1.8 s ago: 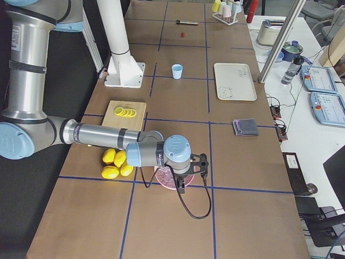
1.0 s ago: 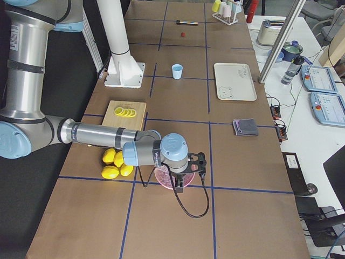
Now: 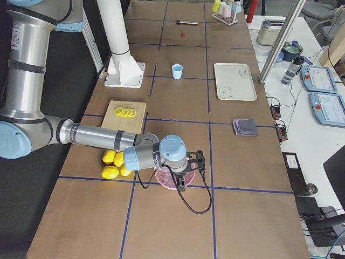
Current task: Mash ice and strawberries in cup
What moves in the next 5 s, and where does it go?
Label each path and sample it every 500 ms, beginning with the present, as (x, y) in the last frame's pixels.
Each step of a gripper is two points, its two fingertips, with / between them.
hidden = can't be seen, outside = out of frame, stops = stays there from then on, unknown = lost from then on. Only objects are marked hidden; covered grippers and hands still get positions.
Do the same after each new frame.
clear ice cube: hidden hidden (171, 172) (171, 172) (171, 172) (171, 172) (171, 172) (171, 172) (171, 169) (170, 160) (180, 140)
robot's right gripper: (181, 167)/(183, 186) (175, 153)/(176, 170) (172, 153)/(172, 169) (169, 157)/(170, 171) (169, 160)/(169, 172) (169, 161)/(169, 171) (169, 163)/(170, 173) (169, 164)/(170, 173) (169, 166)/(170, 171) (167, 159)/(168, 164) (178, 137)/(179, 141)

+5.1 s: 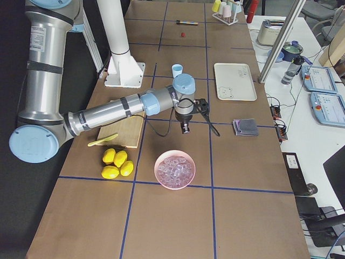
clear ice cube: (186, 132) (188, 96) (185, 76) (177, 69) (177, 67) (177, 65) (178, 64) hidden hidden hidden hidden
robot's right gripper: (182, 130)/(183, 134) (192, 90)/(192, 93) (182, 71)/(182, 74) (176, 66)/(176, 69) (176, 64)/(176, 67) (177, 62)/(177, 65) (177, 62)/(177, 65) (178, 56)/(180, 65) (187, 64)/(188, 73) (186, 80)/(189, 90) (189, 100)/(196, 110)

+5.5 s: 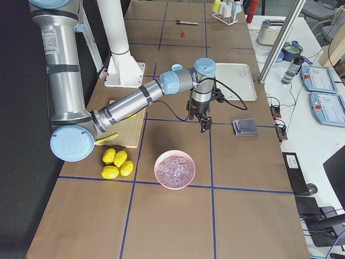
robot's right gripper: (191, 120)/(202, 132) (192, 137)/(204, 150) (184, 154)/(197, 167) (176, 158)/(188, 170) (173, 164)/(184, 175) (172, 168)/(181, 177) (172, 169)/(180, 177) (172, 170)/(179, 177) (172, 170)/(180, 176) (173, 170)/(180, 176) (174, 172)/(178, 175)

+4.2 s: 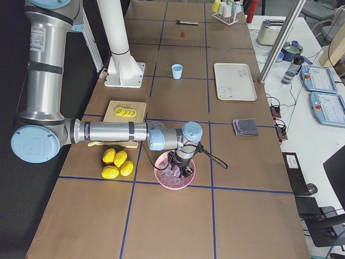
clear ice cube: (177, 174) (177, 174) (177, 174) (175, 171) (182, 145) (189, 116) (190, 91) (180, 75) (175, 64) stops
robot's right gripper: (173, 169)/(180, 176) (174, 172)/(178, 175) (174, 172)/(177, 175) (173, 171)/(177, 174) (178, 153)/(181, 156) (193, 117)/(195, 120) (188, 84)/(190, 87) (176, 68)/(177, 70) (174, 63)/(175, 65) stops

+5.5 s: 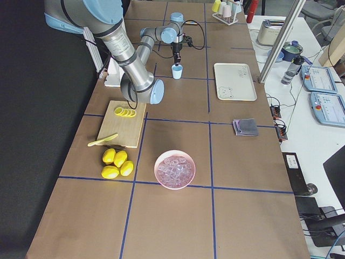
robot's right gripper: (175, 63)/(177, 67) (176, 58)/(179, 66) (180, 67)/(182, 77) (184, 88)/(184, 99) (182, 118)/(182, 132) (182, 143)/(182, 158) (180, 153)/(180, 170) (179, 158)/(178, 173) (180, 159)/(180, 173) (180, 161)/(179, 174) (179, 162)/(179, 174)

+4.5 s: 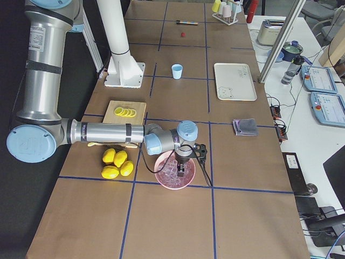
clear ice cube: (181, 173) (181, 173) (181, 173) (181, 172) (181, 172) (182, 165) (187, 133) (193, 102) (188, 79) (182, 70) (180, 68)
robot's right gripper: (180, 161)/(179, 174) (179, 162)/(179, 174) (179, 162)/(179, 174) (179, 163)/(178, 174) (179, 163)/(179, 174) (180, 163)/(180, 167) (182, 139)/(183, 142) (195, 98)/(196, 101) (187, 76)/(187, 79) (179, 66)/(179, 68) (176, 65)/(176, 66)

